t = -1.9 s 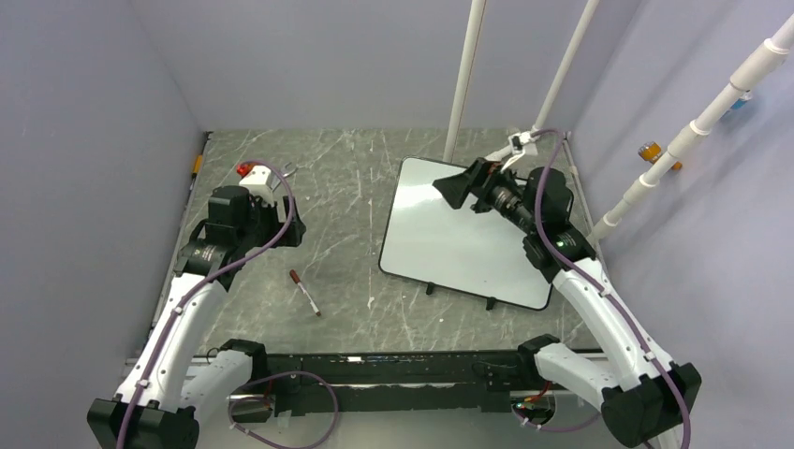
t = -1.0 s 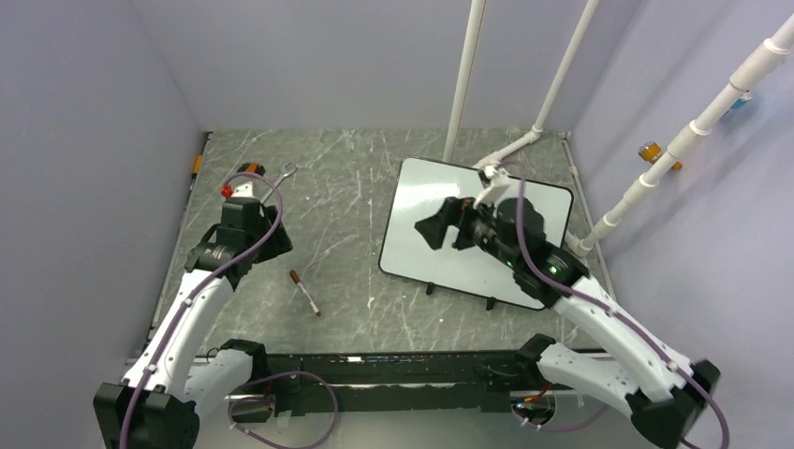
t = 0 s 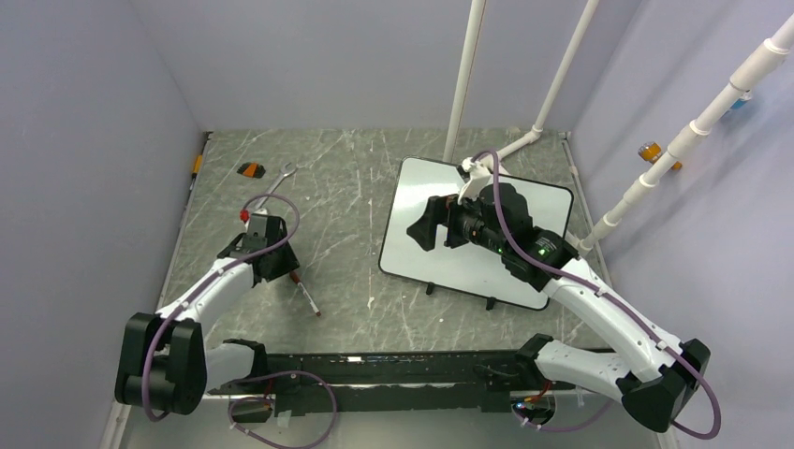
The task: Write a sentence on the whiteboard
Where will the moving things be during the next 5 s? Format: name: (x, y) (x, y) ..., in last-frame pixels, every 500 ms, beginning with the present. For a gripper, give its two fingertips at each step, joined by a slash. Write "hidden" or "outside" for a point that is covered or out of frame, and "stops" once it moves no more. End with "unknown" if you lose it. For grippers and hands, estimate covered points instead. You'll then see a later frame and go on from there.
white marker: (306, 295) (306, 295) (305, 294) (316, 282) (331, 267) (334, 261) (339, 260) (353, 260) (375, 257) stops
red marker cap: (294, 275) (294, 275) (296, 275) (306, 262) (320, 246) (323, 237) (325, 236) (335, 239) (352, 235) stops
robot's left gripper: (283, 271)/(295, 265) (290, 276)/(301, 271) (295, 273)/(295, 273) (301, 262)/(301, 262) (319, 243)/(319, 243) (325, 231)/(325, 231) (324, 228)/(324, 228) (315, 232)/(337, 229) (340, 209)/(350, 235) (359, 220)/(356, 242) (361, 227)/(359, 244)
robot's right gripper: (409, 229)/(440, 220) (406, 231)/(438, 222) (407, 233)/(439, 223) (390, 248)/(416, 233) (358, 269)/(379, 246) (329, 263)/(344, 248) (335, 263)/(337, 261) (350, 266)/(351, 265) (374, 265)/(374, 264) stops

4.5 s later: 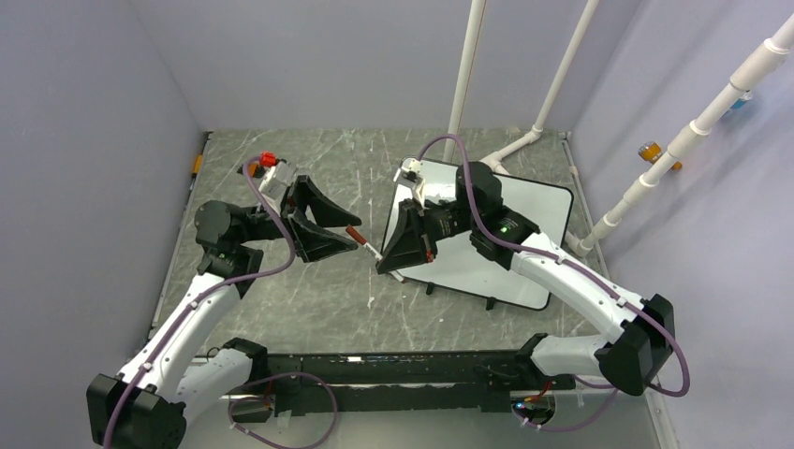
white marker: (377, 257) (377, 257) (377, 257) (377, 256) (378, 254) (382, 237) (384, 217) (384, 206) (384, 201) stops
robot's left gripper: (360, 221)/(356, 243) (361, 227)/(359, 243) (362, 237)/(362, 248) (363, 235)/(362, 251) (363, 237)/(363, 241) (359, 226)/(359, 228) (355, 205)/(356, 206) (353, 195)/(353, 196) (355, 192)/(355, 193) stops
robot's right gripper: (377, 267)/(376, 266) (373, 267)/(372, 266) (375, 266)/(375, 265) (375, 265)/(374, 264) (376, 268)/(375, 267) (376, 251)/(376, 240) (381, 223)/(385, 207) (377, 212)/(379, 198) (374, 205)/(375, 197) stops

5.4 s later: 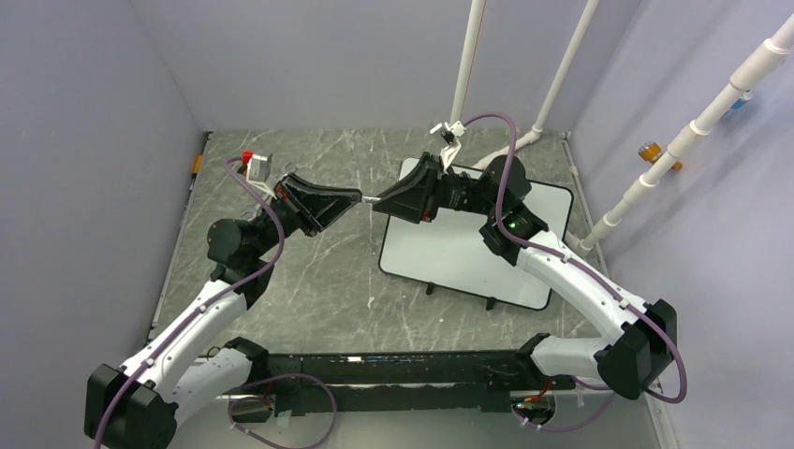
white marker: (387, 201) (386, 198) (385, 195) (385, 193) (384, 191) (383, 193) (383, 200) (385, 206) (404, 207) (416, 207) (421, 209)
robot's left gripper: (359, 193)/(359, 193) (358, 190)/(358, 191) (358, 188)/(358, 189) (357, 187)/(357, 188) (357, 186)/(357, 187) (357, 186)/(357, 187) (356, 192)/(356, 193) (338, 185)/(338, 186) (317, 197)/(319, 197) (294, 265)/(297, 263) (277, 279)/(295, 264)
robot's right gripper: (372, 205)/(373, 199) (371, 201)/(371, 197) (370, 198)/(370, 195) (370, 195)/(370, 192) (370, 194)/(370, 190) (369, 193)/(369, 191) (371, 202)/(371, 200) (384, 209)/(384, 207) (404, 208)/(404, 205) (414, 206)/(416, 204) (418, 208)/(420, 206)

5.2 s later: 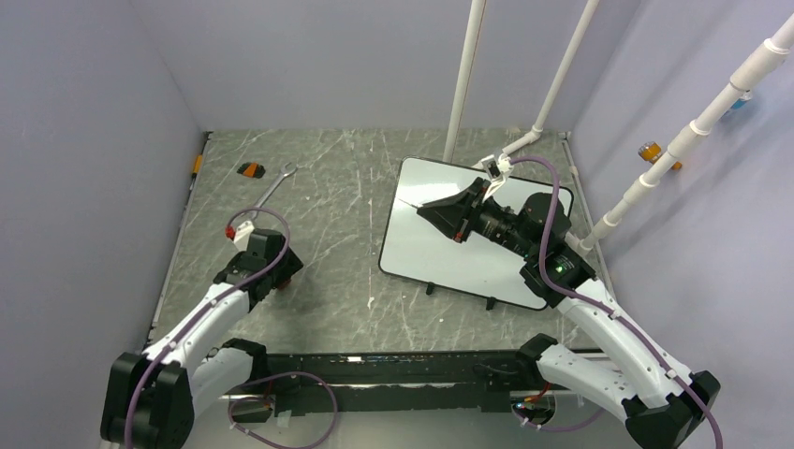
white marker: (424, 210) (428, 208) (445, 185) (455, 177) (455, 179) (454, 180) (450, 179) (445, 179) (443, 179) (447, 179) (452, 181)
black-framed whiteboard: (475, 232) (475, 232) (475, 232) (475, 232) (476, 231) (477, 231) (435, 225) (379, 218) (338, 216) (344, 218) (344, 220)
robot's left gripper: (273, 278)/(295, 262) (306, 257)/(329, 256) (368, 264)/(386, 270) (421, 277)/(434, 285) (427, 283)/(435, 287) (430, 281)/(430, 281) (401, 285)/(401, 285) (362, 286)/(362, 286) (349, 286)/(349, 286) (350, 287)/(350, 287) (337, 304)/(357, 297)
robot's right gripper: (419, 207)/(421, 205) (422, 206)/(425, 204) (449, 176)/(452, 175) (454, 178)/(457, 177) (454, 180)/(458, 179) (453, 180)/(456, 179) (449, 180)/(452, 179) (442, 178)/(445, 177) (439, 179)/(442, 178) (444, 179)/(447, 178) (451, 181)/(455, 180)

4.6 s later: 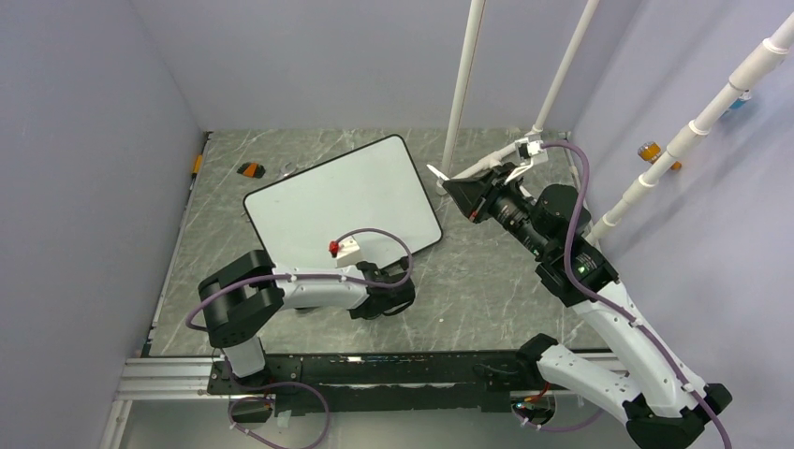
white marker: (449, 180) (453, 182) (455, 184) (453, 187) (448, 191) (444, 194) (440, 195) (438, 193) (437, 193) (436, 197) (432, 204)
black-framed whiteboard: (344, 220) (345, 220) (345, 221) (345, 221) (345, 221) (345, 221) (345, 221) (346, 222) (351, 224) (355, 226) (357, 228)
robot's left gripper: (349, 289)/(350, 289) (332, 306)/(362, 297) (337, 275)/(374, 285) (310, 212)/(345, 224) (301, 154)/(325, 162) (298, 170)/(312, 170) (305, 177)/(315, 177) (313, 183)/(318, 183) (320, 186)/(321, 186) (328, 188)/(330, 189) (333, 193)/(335, 194)
robot's right gripper: (446, 181)/(449, 180) (453, 180)/(456, 179) (453, 185)/(456, 184) (449, 187)/(453, 186) (445, 192)/(448, 190) (438, 194)/(441, 193) (434, 195)/(437, 194) (432, 192)/(435, 191) (432, 192)/(435, 191) (431, 199)/(434, 198) (426, 204)/(429, 203)

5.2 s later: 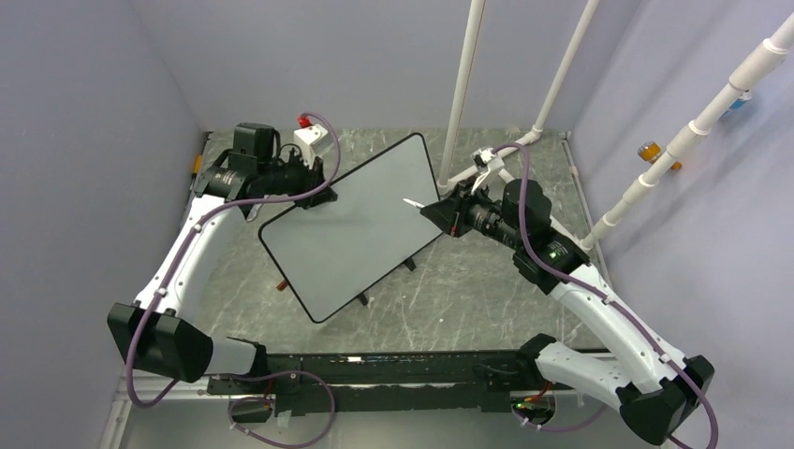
white marker: (428, 208) (419, 212) (417, 213) (383, 225) (343, 238) (327, 242) (319, 243) (318, 241) (320, 231) (323, 229) (325, 236)
robot's right gripper: (423, 208)/(425, 207) (412, 212)/(415, 211) (410, 214)/(413, 212) (377, 233)/(380, 230) (335, 238)/(337, 235) (317, 243)/(319, 240) (305, 244)/(307, 241) (306, 242)/(309, 239) (311, 229)/(314, 226) (315, 229)/(318, 226) (313, 236)/(316, 233)

